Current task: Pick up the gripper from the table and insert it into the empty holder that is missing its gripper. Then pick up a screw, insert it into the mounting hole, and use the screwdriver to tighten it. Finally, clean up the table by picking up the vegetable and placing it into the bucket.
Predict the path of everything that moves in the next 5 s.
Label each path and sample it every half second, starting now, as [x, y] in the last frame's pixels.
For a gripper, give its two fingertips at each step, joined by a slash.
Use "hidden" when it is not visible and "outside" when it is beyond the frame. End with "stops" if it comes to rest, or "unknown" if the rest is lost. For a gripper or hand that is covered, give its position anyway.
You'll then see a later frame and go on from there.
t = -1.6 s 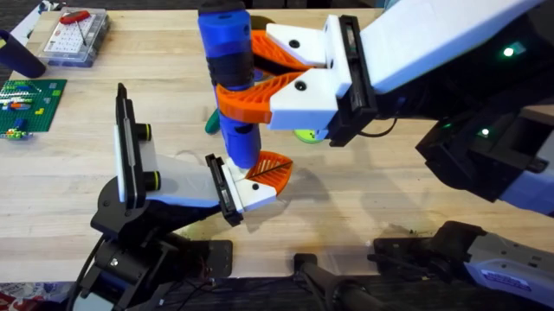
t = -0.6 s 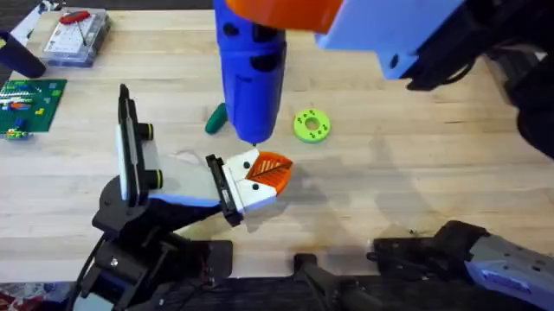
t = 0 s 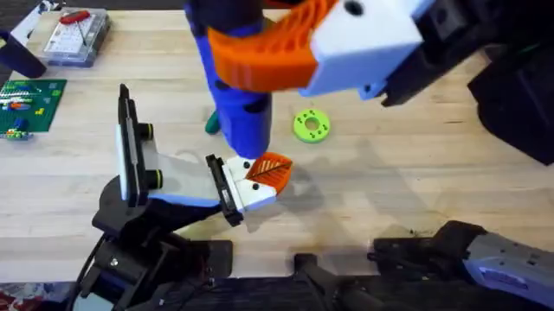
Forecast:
blue electric screwdriver: [235, 59] [219, 70] [213, 80] [218, 87] [219, 88] [219, 89] [220, 91] [220, 92] [216, 89] stops
robot's right gripper: [205, 15]/[203, 8] [195, 59]/[194, 53] [191, 65]/[190, 59] [204, 78]/[203, 74] [204, 77]/[203, 73] [204, 79]/[204, 75] [207, 87]/[206, 83] [207, 87]/[207, 83] [203, 79]/[203, 76] [205, 94]/[205, 90] [205, 95]/[204, 91]

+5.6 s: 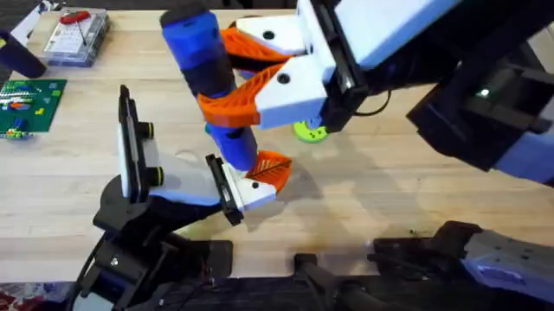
blue electric screwdriver: [215, 92] [213, 76] [354, 33] [385, 63] [375, 76] [374, 79] stops
robot's left gripper: [295, 164]/[295, 164] [295, 164]/[295, 164] [295, 164]/[295, 164] [292, 160]/[292, 160] [290, 156]/[290, 156] [290, 155]/[290, 155] [277, 137]/[303, 176] [273, 131]/[302, 170] [221, 102]/[269, 132] [197, 87]/[247, 110] [182, 100]/[224, 109]
robot's right gripper: [198, 85]/[198, 81] [194, 62]/[194, 58] outside [370, 45]/[371, 45] [362, 65]/[362, 65] [361, 78]/[361, 78] [357, 92]/[368, 61] [364, 62]/[388, 23] outside [483, 41]/outside [470, 121]/[544, 108]

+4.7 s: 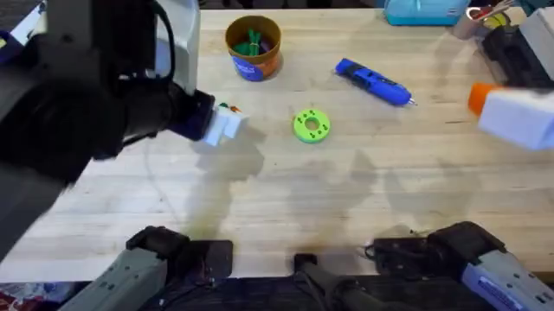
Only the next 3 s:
robot's left gripper: [191, 92]/[237, 111] [187, 108]/[226, 115] stops
robot's right gripper: [481, 91]/outside [470, 121]/[543, 108] stops

